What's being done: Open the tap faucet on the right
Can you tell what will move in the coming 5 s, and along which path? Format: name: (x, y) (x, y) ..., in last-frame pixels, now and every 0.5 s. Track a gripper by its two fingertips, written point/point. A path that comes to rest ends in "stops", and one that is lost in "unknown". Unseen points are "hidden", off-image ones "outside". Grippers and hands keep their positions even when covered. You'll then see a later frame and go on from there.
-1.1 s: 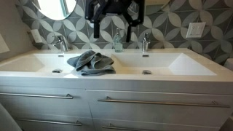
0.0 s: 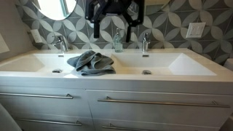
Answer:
gripper: (127, 42)/(98, 39) (121, 40)/(101, 33) (127, 37)/(115, 26) (139, 36)/(132, 24) (140, 36)/(133, 24) (140, 36)/(135, 25) (146, 38)/(142, 27) (152, 35)/(148, 23) (149, 37)/(147, 26) (149, 36)/(147, 24) (149, 33)/(148, 21)

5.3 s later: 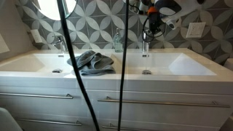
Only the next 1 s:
gripper: (149, 33)/(148, 21) (152, 36)/(150, 24) (157, 33)/(151, 23)

